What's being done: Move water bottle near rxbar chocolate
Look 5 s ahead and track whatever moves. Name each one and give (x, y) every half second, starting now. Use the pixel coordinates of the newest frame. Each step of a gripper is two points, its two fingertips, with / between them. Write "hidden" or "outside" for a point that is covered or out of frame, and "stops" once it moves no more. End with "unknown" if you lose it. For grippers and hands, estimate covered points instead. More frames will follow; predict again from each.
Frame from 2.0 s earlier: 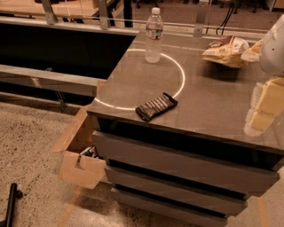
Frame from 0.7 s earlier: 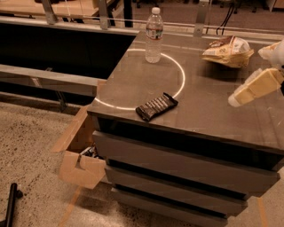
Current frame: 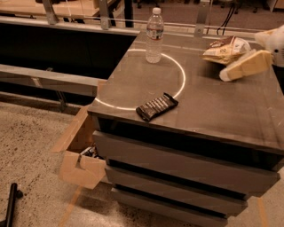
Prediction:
robot gripper: (223, 76)/(256, 36) (212, 74)/(245, 36) (202, 72)/(233, 36) (190, 70)/(221, 36) (176, 68)/(206, 37) (163, 65)/(192, 38) (150, 61)/(181, 36) (144, 56)/(176, 33) (138, 52)/(170, 31) (137, 46)/(157, 32) (141, 41)/(149, 34)

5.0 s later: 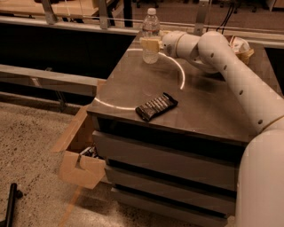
clear plastic water bottle: (151, 37) (160, 37) (173, 37) (181, 42) (185, 47) (188, 51) (189, 59) (186, 65) (186, 67) stops
robot gripper: (141, 41)/(149, 34) (150, 41)/(158, 33) (163, 41)/(171, 33) (171, 48)/(179, 38) (176, 54)/(184, 43) (179, 60)/(187, 47) (180, 67)/(187, 54) (177, 73)/(185, 60) (177, 76)/(185, 63) (178, 77)/(187, 62) (178, 80)/(190, 60)

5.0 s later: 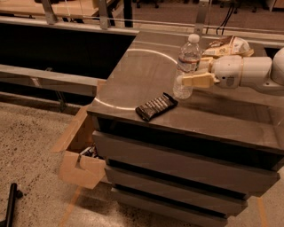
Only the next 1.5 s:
robot gripper: (178, 80)/(190, 60) (186, 89)/(200, 54) (195, 90)/(211, 52) (201, 89)/(221, 51)

